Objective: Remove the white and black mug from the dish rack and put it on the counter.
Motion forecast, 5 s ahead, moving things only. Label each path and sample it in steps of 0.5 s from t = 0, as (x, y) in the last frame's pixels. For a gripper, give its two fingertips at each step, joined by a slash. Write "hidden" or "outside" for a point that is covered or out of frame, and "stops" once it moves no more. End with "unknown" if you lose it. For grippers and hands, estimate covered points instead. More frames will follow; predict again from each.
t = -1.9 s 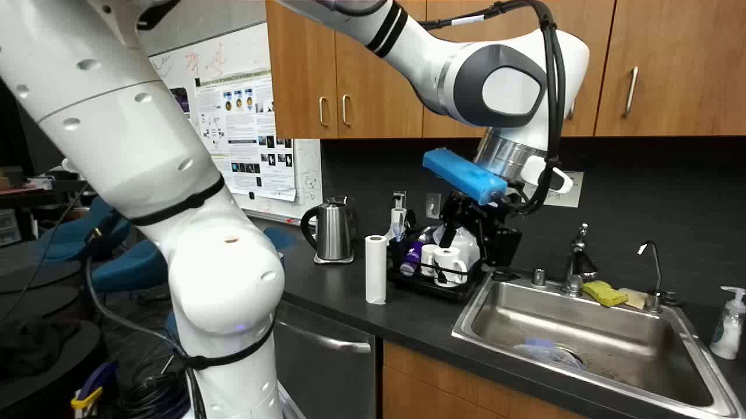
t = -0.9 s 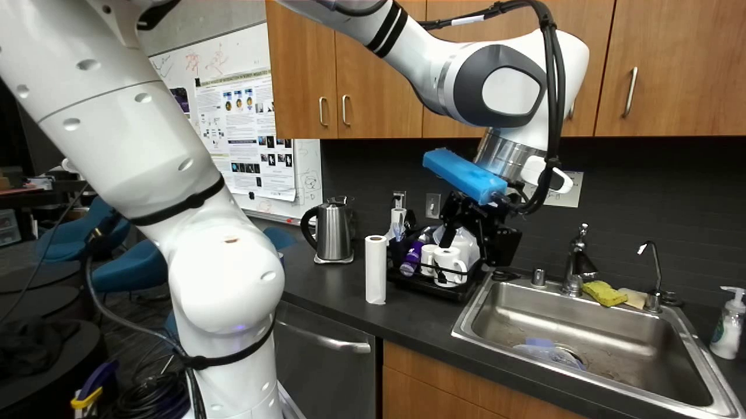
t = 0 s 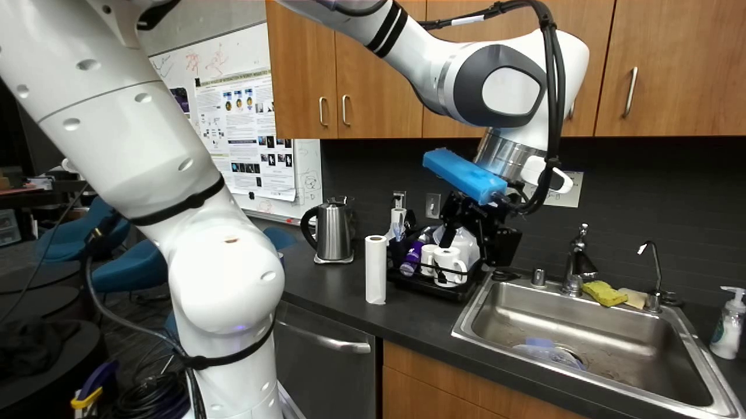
gripper: (475, 281)/(445, 251) (475, 281)/(445, 251) (475, 281)/(445, 251) (476, 281)/(446, 251) (486, 254)/(452, 230) (468, 222)/(430, 214) (481, 210)/(438, 216) (473, 208)/(435, 218) (444, 217)/(410, 222) (453, 233)/(422, 237) (464, 237)/(434, 243)

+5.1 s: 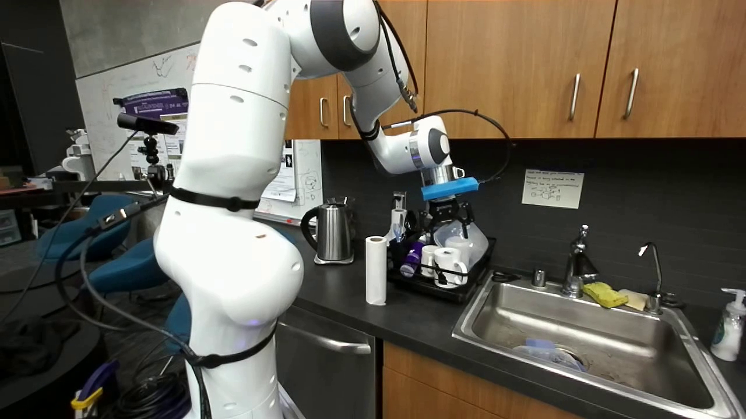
white and black mug: (450, 267) (450, 267) (450, 267) (450, 267) (451, 265) (455, 262) (459, 257) (464, 246) (468, 235) (457, 246) (444, 259)
gripper: (465, 238)/(435, 244) (468, 244)/(439, 250) (468, 256)/(439, 261) (470, 258)/(442, 262) (467, 271)/(439, 274) (463, 274)/(447, 276) (468, 256)/(462, 257) (476, 233)/(469, 234) (473, 232)/(466, 233) (466, 241)/(458, 242) (452, 254)/(444, 254)

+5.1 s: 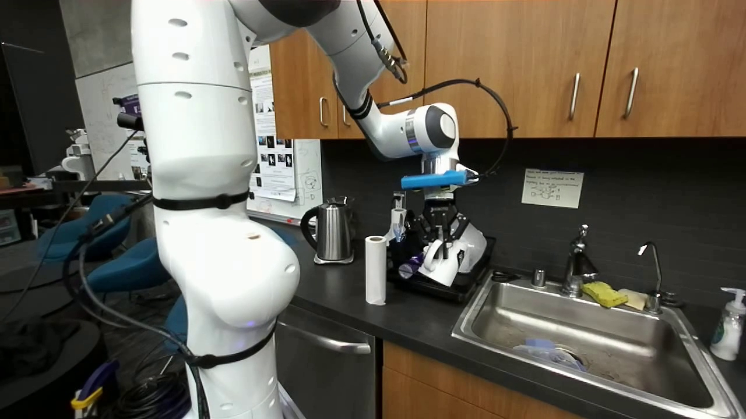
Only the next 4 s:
white and black mug: (441, 263) (419, 272) (417, 278) (421, 287) (425, 297) (428, 303) (433, 303) stops
gripper: (446, 259)/(438, 259) (423, 268)/(416, 268) (421, 278)/(415, 278) (430, 299)/(423, 299) (435, 304)/(428, 303) (446, 297)/(424, 295) (457, 289)/(425, 288) (460, 285)/(428, 285) (458, 269)/(425, 268)

